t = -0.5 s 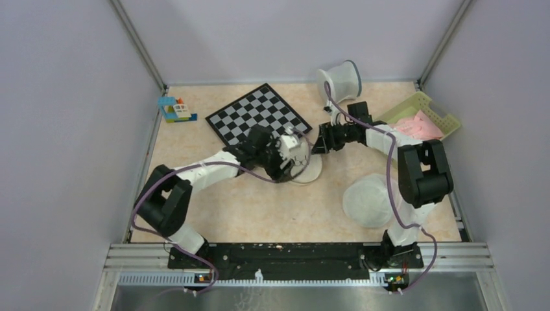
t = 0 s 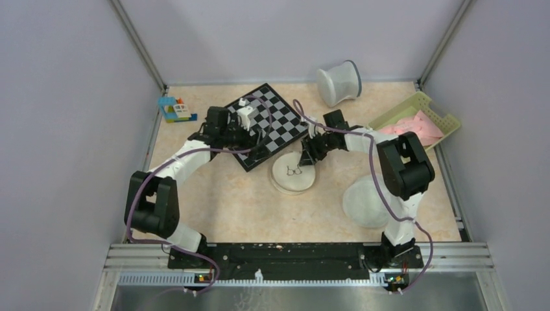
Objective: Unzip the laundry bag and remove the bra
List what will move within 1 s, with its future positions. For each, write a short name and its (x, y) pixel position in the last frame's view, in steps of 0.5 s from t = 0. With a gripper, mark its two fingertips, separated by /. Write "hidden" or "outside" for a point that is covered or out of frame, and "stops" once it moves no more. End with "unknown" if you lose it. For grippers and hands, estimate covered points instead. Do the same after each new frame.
round cream laundry bag with bra icon: (293, 173) (291, 182) (288, 192)
robot's left gripper: (258, 145)/(271, 154) (242, 145)/(257, 151) (228, 117)/(245, 122)
robot's right gripper: (299, 165)/(304, 160) (295, 182)/(302, 175) (314, 139)/(324, 133)

